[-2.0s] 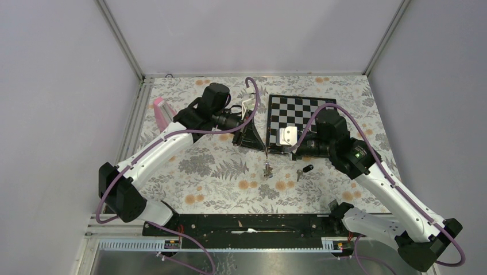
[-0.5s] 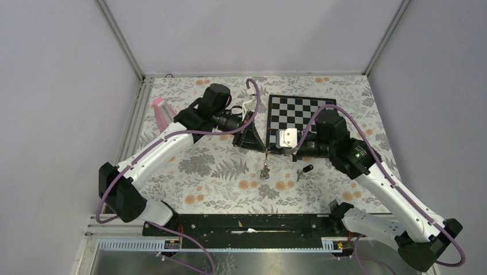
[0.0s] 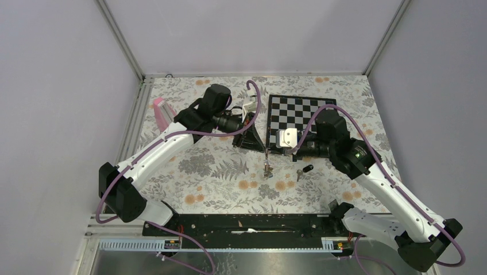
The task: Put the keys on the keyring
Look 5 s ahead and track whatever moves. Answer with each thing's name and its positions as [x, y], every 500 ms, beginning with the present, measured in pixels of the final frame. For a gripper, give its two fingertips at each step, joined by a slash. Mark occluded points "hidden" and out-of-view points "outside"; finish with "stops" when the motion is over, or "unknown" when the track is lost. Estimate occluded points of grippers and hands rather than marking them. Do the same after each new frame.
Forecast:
robot's right gripper: [269, 148]/[269, 148] [269, 148]/[269, 148] [269, 148]/[269, 148] [269, 147]/[269, 147] [268, 147]/[268, 147] [269, 150]/[269, 142] [274, 149]/[276, 138] [271, 159]/[271, 145] [266, 161]/[266, 148] [266, 154]/[266, 153] [267, 154]/[267, 154]

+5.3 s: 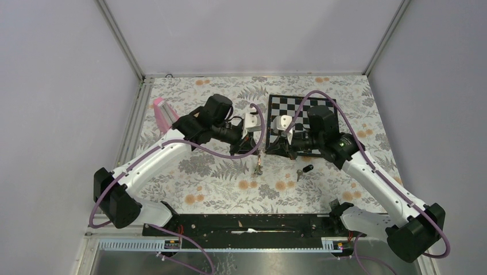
keyring with colour-tagged keys: [259, 163] [266, 164] [264, 162] [265, 158] [259, 154] [247, 155] [246, 160] [251, 162] [239, 162] [234, 160] [233, 160]
robot's left gripper: [259, 153]/[259, 153] [258, 154]/[258, 163] [260, 154]/[261, 167] [266, 154]/[268, 167] [268, 161]/[268, 161] [251, 155]/[252, 155] [251, 155]/[251, 155] [250, 159]/[250, 159] [231, 158]/[232, 159] [219, 152]/[223, 155] [207, 142]/[217, 148]
robot's right gripper: [266, 151]/[266, 151] [267, 150]/[267, 150] [269, 145]/[269, 145] [270, 142]/[270, 142] [273, 139]/[273, 139] [280, 158]/[285, 146] [287, 152]/[293, 139] [288, 152]/[295, 139] [288, 153]/[294, 140] stops

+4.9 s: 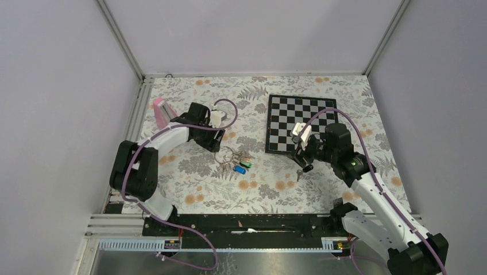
keyring with colour-tagged keys: [233, 160] [234, 160] [235, 160] [236, 160] [237, 160] [237, 160] [243, 157] [256, 159] [263, 158] [262, 152] [261, 150]
robot's left gripper: [209, 144]/[218, 150] [210, 153]/[218, 159] [217, 164]/[222, 169] [218, 167]/[221, 170] [219, 168]/[219, 169] [216, 163]/[216, 163] [233, 148]/[233, 148] [255, 151]/[255, 151] [259, 147]/[259, 148] stops
robot's right gripper: [287, 155]/[293, 142] [286, 156]/[293, 143] [287, 157]/[293, 143] [287, 157]/[293, 143] [287, 157]/[293, 144] [287, 158]/[293, 144] [278, 156]/[282, 141] [266, 146]/[267, 133] [264, 148]/[265, 136] [262, 143]/[264, 138] [262, 141]/[262, 138]

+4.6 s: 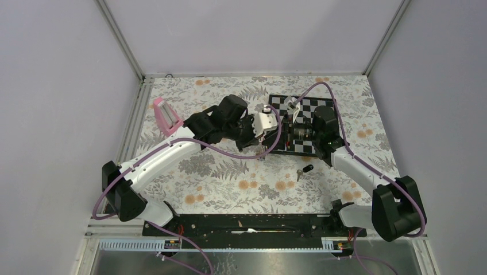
keyring with colour-tagged keys: [262, 150] [261, 150] [262, 152] [263, 152] [262, 149] [259, 141] [258, 134] stops
robot's left gripper: [259, 143]/[259, 143] [259, 144]/[259, 144] [258, 143]/[258, 143] [258, 144]/[258, 144] [259, 140]/[260, 141] [251, 118]/[257, 134] [247, 113]/[252, 133] [252, 118]/[255, 135] [256, 122]/[258, 129] [257, 123]/[258, 126] [258, 125]/[258, 125]
robot's right gripper: [262, 142]/[263, 138] [262, 140]/[262, 138] [262, 140]/[262, 139] [262, 140]/[262, 140] [264, 137]/[264, 137] [263, 129]/[263, 129] [261, 120]/[261, 120] stops

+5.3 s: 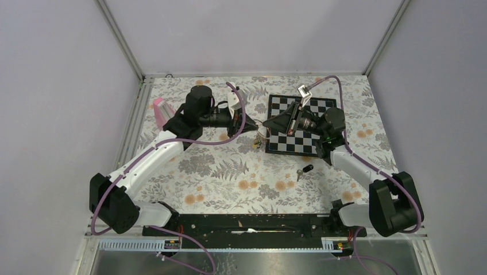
keyring with colour-tagged keys: [259, 136] [256, 144] [258, 158] [262, 159] [263, 161] [262, 159] [268, 162] stops
robot's left gripper: [258, 126]/[258, 127] [251, 133]/[251, 134] [249, 143]/[249, 143] [257, 145]/[257, 145] [256, 146]/[256, 146] [257, 146]/[257, 147] [262, 148]/[262, 148] [266, 153]/[266, 153] stops
robot's right gripper: [263, 122]/[264, 122] [270, 134]/[273, 124] [275, 149]/[278, 134] [275, 149]/[278, 132] [275, 149]/[277, 132] [275, 152]/[277, 136] [275, 152]/[276, 136] [272, 151]/[272, 139] [269, 153]/[269, 145] [268, 153]/[268, 148] [268, 151]/[268, 151]

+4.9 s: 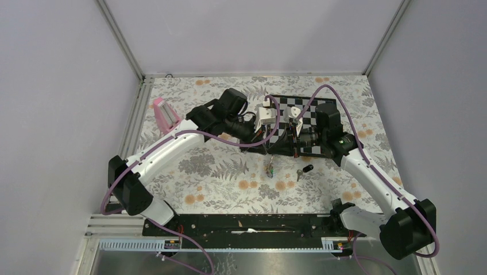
keyring with colour-tagged keys: [269, 164] [270, 161] [262, 142] [264, 139] [266, 137] stops
robot's left gripper: [267, 153]/[267, 153] [264, 137]/[265, 148] [255, 113]/[257, 122] [258, 110]/[257, 116] [261, 108]/[261, 113] [265, 112]/[265, 115] [266, 112]/[266, 114] stops
robot's right gripper: [268, 151]/[268, 151] [267, 148]/[267, 148] [263, 120]/[263, 120] [266, 114]/[266, 114] stops

